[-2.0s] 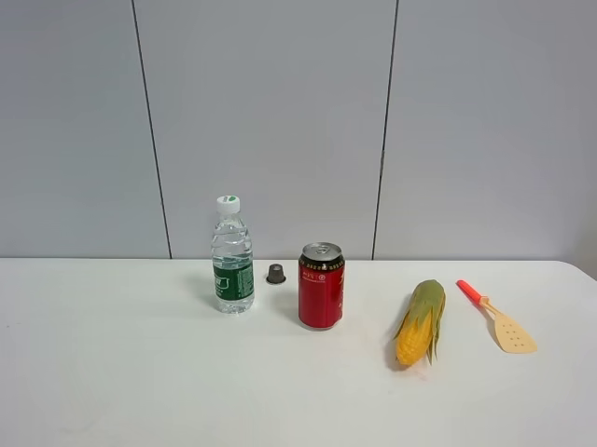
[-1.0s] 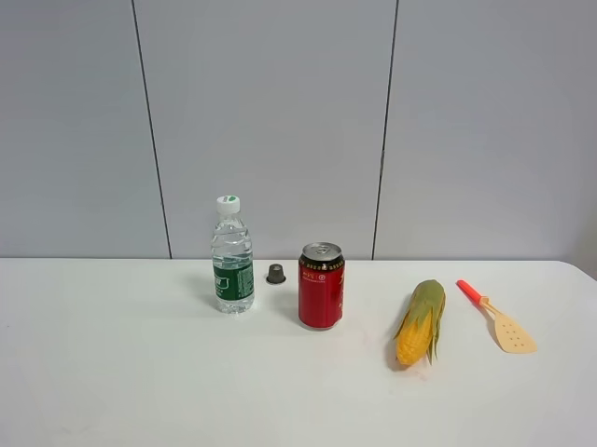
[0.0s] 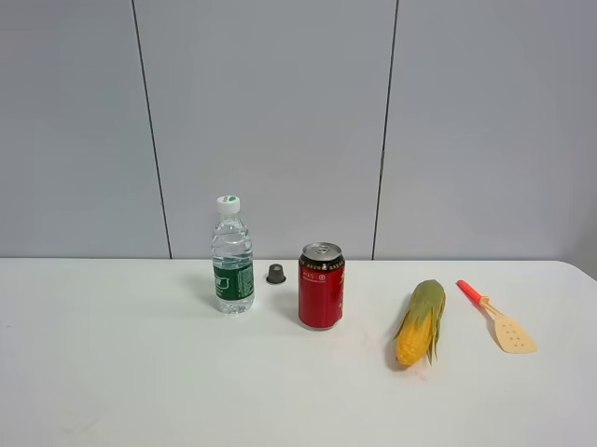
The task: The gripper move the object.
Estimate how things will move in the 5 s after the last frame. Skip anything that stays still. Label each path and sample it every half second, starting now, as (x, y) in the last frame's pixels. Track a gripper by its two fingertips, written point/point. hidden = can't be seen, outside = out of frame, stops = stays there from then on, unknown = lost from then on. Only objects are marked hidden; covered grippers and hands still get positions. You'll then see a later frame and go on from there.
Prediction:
black robot gripper: outside outside outside (177, 156)/(172, 154) (179, 177)/(168, 177) (182, 199)/(165, 201) (190, 221)/(168, 226) (225, 242)/(196, 246) (243, 242)/(213, 246) (252, 231)/(224, 236) (261, 237)/(233, 239)

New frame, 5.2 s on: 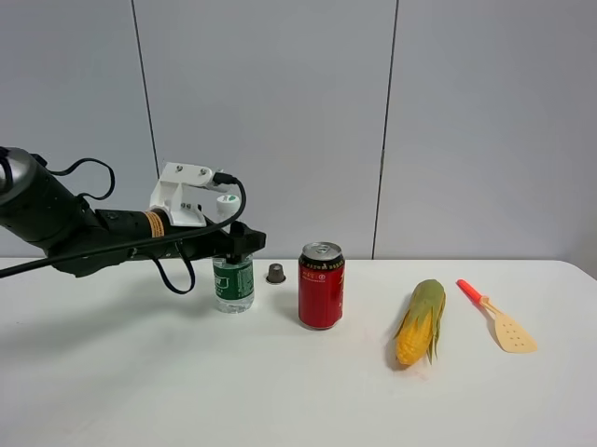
clear water bottle with green label: (232, 256) (233, 253) (241, 183) (248, 114) (310, 108) (430, 172) (446, 248) (447, 326) (447, 354) stops
black robot gripper: (265, 240)/(237, 240) (271, 249)/(249, 244) (278, 179)/(255, 179) (285, 110)/(261, 113) (351, 112)/(325, 113) (482, 191)/(453, 183) (496, 269)/(471, 253) (496, 347)/(475, 323) (499, 370)/(477, 343) (505, 363)/(479, 334) (487, 304)/(457, 284)

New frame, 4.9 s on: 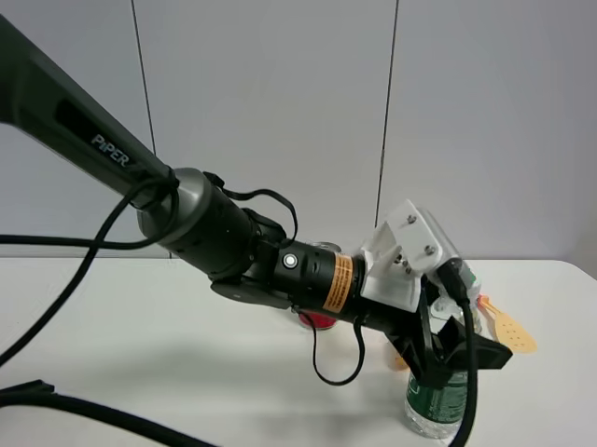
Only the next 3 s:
black robot gripper: (509, 357)/(480, 328) (418, 136)/(384, 144) (182, 105)/(107, 81) outside outside outside outside

